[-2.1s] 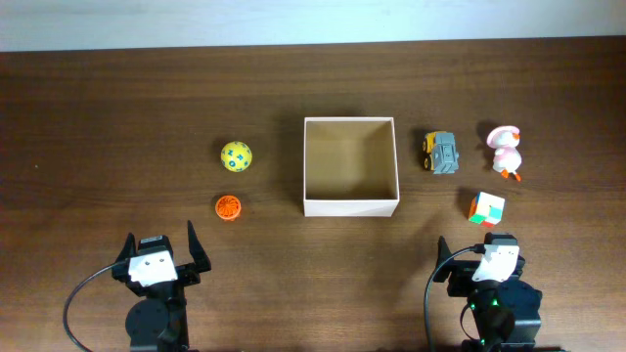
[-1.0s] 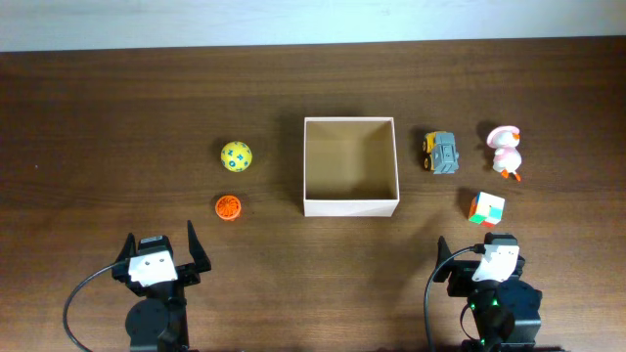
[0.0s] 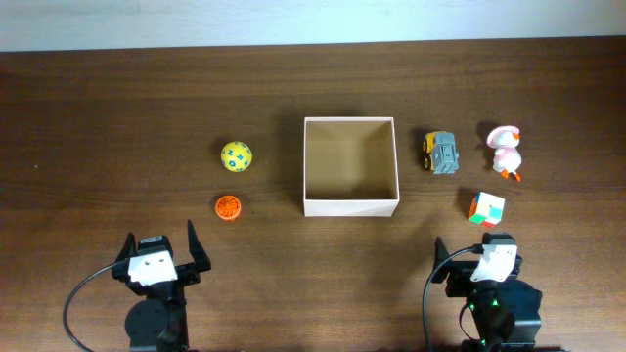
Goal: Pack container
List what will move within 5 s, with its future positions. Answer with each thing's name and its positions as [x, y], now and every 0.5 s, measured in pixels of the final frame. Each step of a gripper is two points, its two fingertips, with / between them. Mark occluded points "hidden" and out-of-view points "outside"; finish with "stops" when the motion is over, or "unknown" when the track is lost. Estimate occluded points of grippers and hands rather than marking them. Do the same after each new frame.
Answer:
grey and yellow toy truck: [441, 153] [441, 153] [441, 153] [441, 153] [441, 153] [441, 154] [431, 154] [393, 151] [365, 152] [367, 160] [369, 167]
robot's left gripper: [134, 234]/[188, 223] [140, 226]/[195, 220] [125, 166]/[184, 159] [139, 150]/[192, 143] [143, 153]/[195, 146] stops
robot's right gripper: [439, 240]/[489, 240] [434, 230]/[481, 227] [453, 178]/[509, 177] [438, 133]/[487, 133] [427, 148]/[466, 149] [430, 156]/[454, 157] [438, 155]/[453, 156] [386, 142]/[404, 141] [355, 162]/[372, 161] [353, 161]/[379, 159] [374, 121]/[412, 117]

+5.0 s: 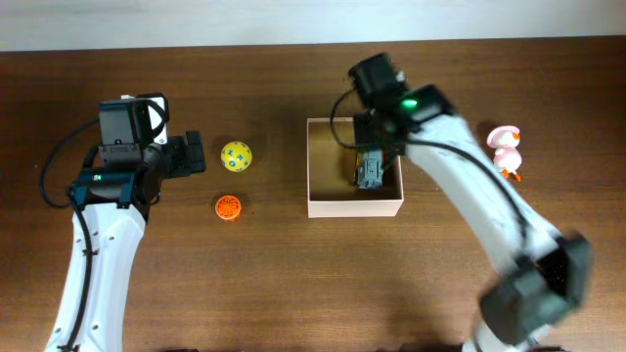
pink and white toy duck: [505, 152] [505, 152] [505, 152] [505, 152] [492, 129] [427, 131] [332, 161] [330, 158] [326, 165] [322, 177] [320, 178]
robot's right gripper: [371, 128]/[407, 124] [487, 94]/[534, 104] [484, 140]/[526, 148] [489, 152]/[517, 158] [499, 150]/[504, 151] [394, 113]/[395, 112] [328, 165]/[331, 164] [326, 160]/[332, 159] [316, 169]/[331, 167] [312, 162]/[347, 158] [440, 132]/[485, 143]

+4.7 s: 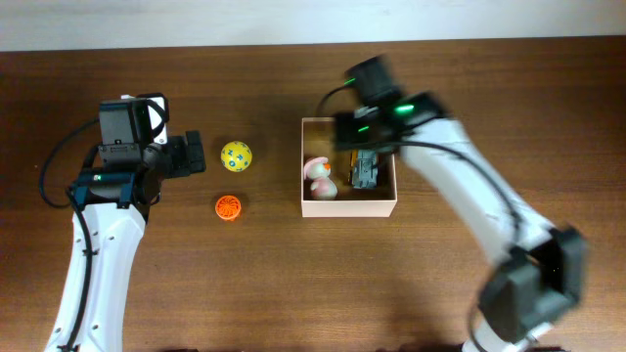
multicoloured puzzle cube: hidden [486, 209] [486, 209] [484, 211] [483, 208] [440, 182] [387, 151] [360, 140] [349, 142] [341, 148] [340, 150]
robot's right gripper: [348, 131]/[388, 132] [458, 150]/[504, 164] [466, 193]/[505, 209] [464, 211]/[492, 223] [470, 208]/[487, 216] [466, 181]/[485, 188] [377, 145]/[397, 144] [349, 148]/[366, 147] [339, 151]/[356, 149] [331, 157]/[355, 154] [340, 132]/[374, 126]

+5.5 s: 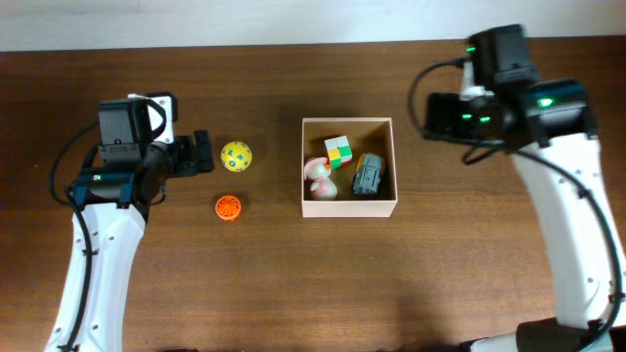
yellow ball with blue marks: [236, 156] [236, 156] [236, 156] [238, 160] [271, 148] [311, 155] [345, 189] [343, 191] [341, 193] hidden hidden
robot's left gripper: [160, 149]/[209, 144] [168, 122]/[216, 118] [214, 142]/[252, 142] [233, 160]/[249, 161] [237, 134]/[253, 135] [330, 154]/[345, 163] [335, 177]/[364, 196] [344, 170]/[360, 180] [336, 183]/[336, 183] [345, 195]/[345, 195] [344, 192]/[351, 196]
robot's right gripper: [432, 123]/[480, 129] [488, 125]/[538, 148] [487, 125]/[537, 148] [487, 125]/[537, 148] [486, 128]/[536, 152] stops

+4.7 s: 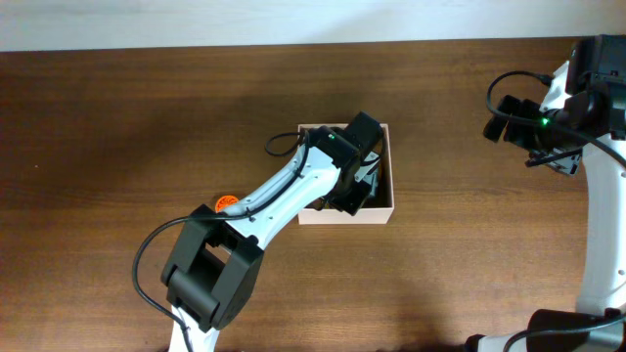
orange round lattice toy: [228, 207] hidden [228, 207] [228, 207] [228, 207] [228, 208] hidden hidden hidden hidden [364, 207]
robot's left gripper: [345, 203]/[345, 203] [331, 161]/[352, 173] [211, 148]/[248, 154] [205, 195]/[241, 194] [211, 213]/[245, 211] [215, 214]/[243, 213] [218, 210]/[240, 210] [276, 125]/[300, 131] [342, 185]/[361, 196] [344, 188]/[375, 209] [315, 122]/[334, 130]
robot's right gripper: [486, 131]/[536, 154] [486, 131]/[536, 154] [486, 131]/[536, 155] [486, 132]/[535, 155] [486, 132]/[535, 155] [486, 132]/[535, 155] [486, 132]/[535, 155] [486, 132]/[535, 155] [486, 132]/[535, 155] [486, 132]/[535, 155] [476, 152]/[494, 158]

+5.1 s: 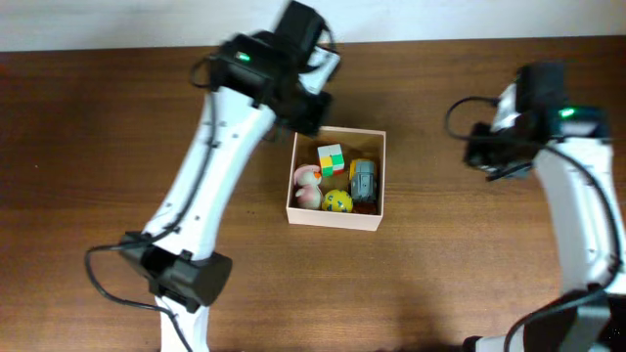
robot's left gripper: [303, 118]/[309, 120] [234, 107]/[234, 107] [225, 112]/[226, 112] [216, 103]/[218, 103] [156, 116]/[167, 117] [144, 156]/[211, 163] stops
robot's right gripper: [460, 160]/[470, 163] [392, 173]/[392, 173] [386, 163]/[386, 163] [440, 123]/[440, 123] [481, 148]/[491, 147] [476, 194]/[543, 179] [475, 198]/[542, 184] [486, 197]/[556, 187] [453, 233]/[511, 223] [434, 250]/[484, 241] [429, 254]/[477, 245]

